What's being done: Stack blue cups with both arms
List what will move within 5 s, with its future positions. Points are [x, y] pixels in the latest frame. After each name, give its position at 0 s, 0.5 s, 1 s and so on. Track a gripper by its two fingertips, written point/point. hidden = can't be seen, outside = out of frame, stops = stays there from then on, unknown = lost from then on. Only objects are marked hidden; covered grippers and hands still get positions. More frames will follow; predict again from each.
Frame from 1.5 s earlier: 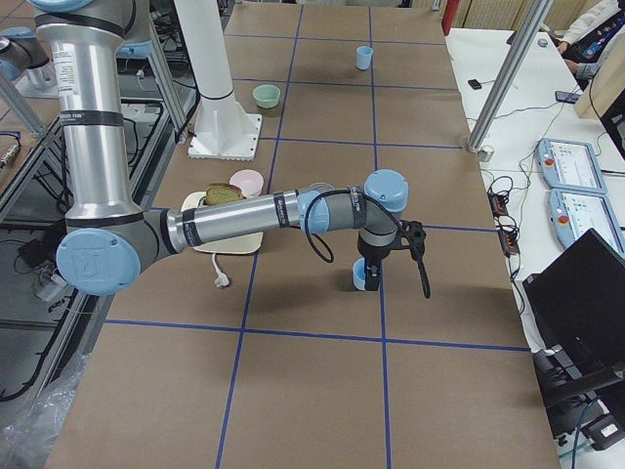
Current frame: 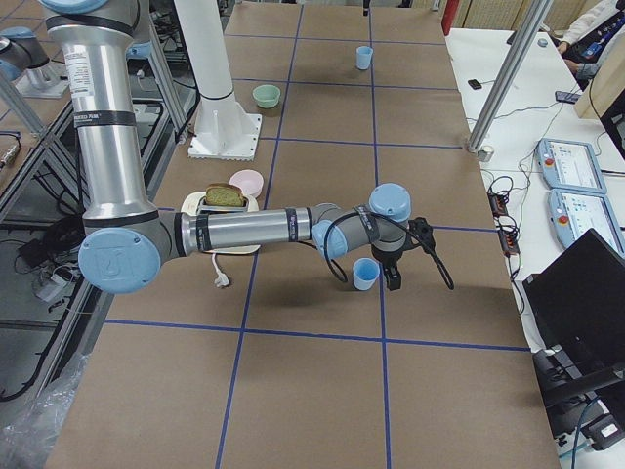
robot's left gripper: [366, 8]/[365, 15] [364, 23]/[363, 30] [367, 31]/[367, 39] [366, 34]/[366, 42] [366, 38]/[365, 46] [365, 41]/[364, 49] [364, 41]/[364, 49] [364, 43]/[363, 50] [361, 48]/[361, 53] [361, 52]/[361, 52] [363, 48]/[363, 48]
robot's right gripper: [382, 257]/[391, 285] [376, 255]/[386, 283] [380, 255]/[390, 282] [378, 263]/[388, 290] [376, 264]/[386, 291] [375, 264]/[385, 291] stops

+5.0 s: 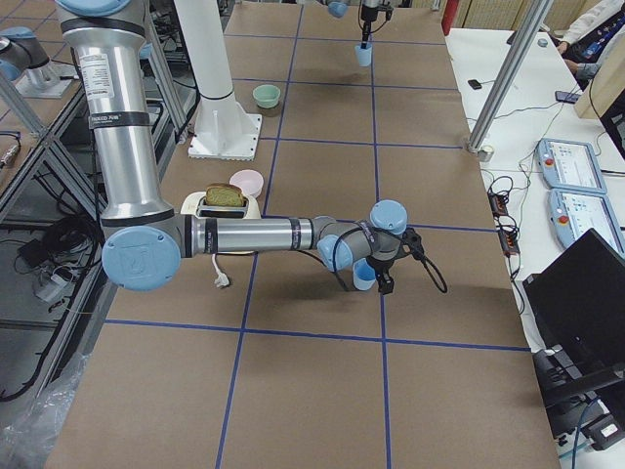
light blue cup: [363, 55] [368, 63] [373, 72] [380, 86] [372, 105] [364, 118] [358, 128] [358, 131] stops
robot's left gripper: [363, 48]/[363, 48] [372, 45]/[372, 45] [370, 63]/[371, 64] [377, 79]/[377, 79] [373, 98]/[373, 98] [363, 114]/[363, 115] [357, 121]/[357, 122] [356, 124]/[356, 124] [357, 124]/[357, 126] [361, 116]/[361, 124] [374, 91]/[375, 99]

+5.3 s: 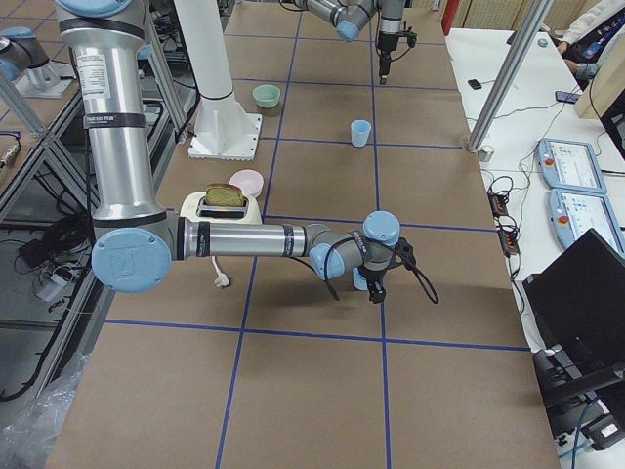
light blue cup: [365, 275] [367, 272] [368, 269] [380, 251] [386, 212] [379, 170] [365, 131] [362, 120] stops
robot's left gripper: [382, 77]/[383, 84] [386, 61]/[387, 67] [388, 52]/[389, 58] [390, 40]/[390, 46] [389, 20]/[387, 28] [385, 14]/[381, 23] [381, 13]/[376, 22] stops
robot's right gripper: [363, 273]/[373, 298] [366, 278]/[371, 291] [373, 278]/[373, 279] [386, 259]/[386, 260] [396, 218]/[397, 219] [382, 173]/[382, 174] [368, 136]/[368, 137] [357, 121]/[357, 122] [359, 122]/[359, 122] [362, 119]/[363, 119] [364, 120]/[364, 120]

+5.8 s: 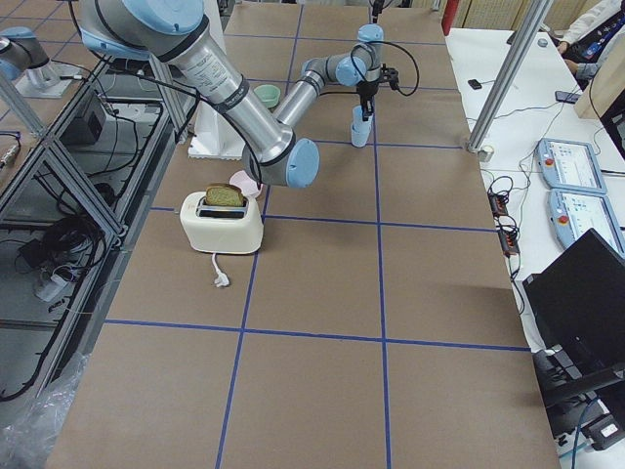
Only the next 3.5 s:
robot's left gripper: [379, 13]/[374, 23] [379, 13]/[374, 23] [380, 12]/[375, 21] [381, 7]/[377, 16] outside/[375, 5] outside outside outside
robot's right gripper: [365, 120]/[365, 121] [362, 115]/[365, 125] [372, 109]/[377, 126] [399, 134]/[405, 152] [419, 177]/[427, 199] [420, 214]/[428, 241] [396, 240]/[403, 270] [356, 272]/[358, 305]

